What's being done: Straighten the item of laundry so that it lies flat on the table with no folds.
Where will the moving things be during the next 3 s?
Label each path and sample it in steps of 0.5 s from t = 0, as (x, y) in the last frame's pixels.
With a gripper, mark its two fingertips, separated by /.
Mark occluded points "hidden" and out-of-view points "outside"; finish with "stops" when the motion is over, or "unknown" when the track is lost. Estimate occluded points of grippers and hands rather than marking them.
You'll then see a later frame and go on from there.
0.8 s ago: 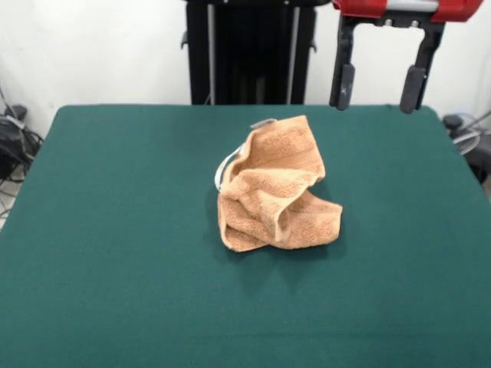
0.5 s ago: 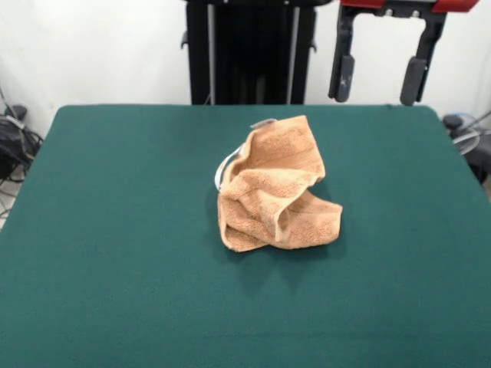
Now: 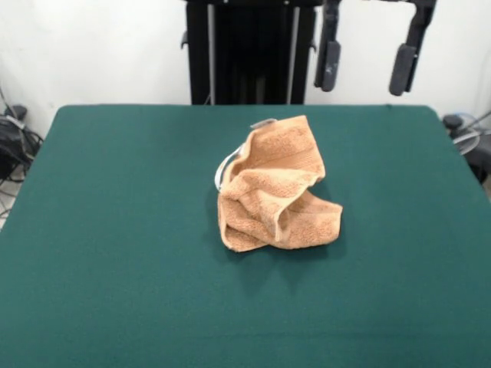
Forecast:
gripper: (394, 93)/(340, 91) (343, 95)/(288, 91) (267, 113)/(213, 107) (252, 166)/(201, 160) (259, 203)/(212, 198) (269, 209)/(224, 204) (321, 202)/(279, 199)

